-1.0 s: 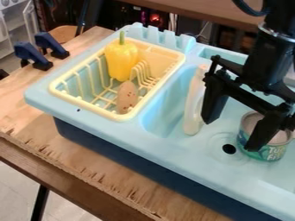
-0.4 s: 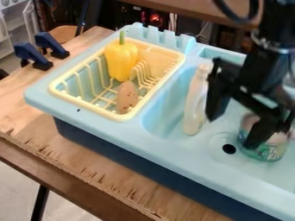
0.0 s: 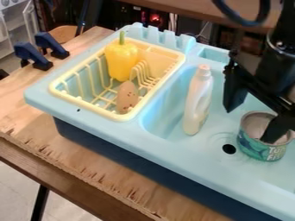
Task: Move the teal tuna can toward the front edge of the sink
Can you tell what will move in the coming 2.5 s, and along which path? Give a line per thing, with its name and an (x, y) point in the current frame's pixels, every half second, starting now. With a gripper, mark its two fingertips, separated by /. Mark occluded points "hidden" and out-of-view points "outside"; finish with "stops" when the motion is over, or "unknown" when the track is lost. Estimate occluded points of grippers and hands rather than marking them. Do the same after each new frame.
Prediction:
teal tuna can: (264, 137) (264, 137) (264, 137) (265, 137) (268, 157) (270, 168)
black robot gripper: (229, 112)/(265, 141) (232, 111)/(268, 137) (241, 111)/(277, 134) (238, 118)/(273, 142) (232, 142)/(270, 165) (229, 148)/(271, 173)

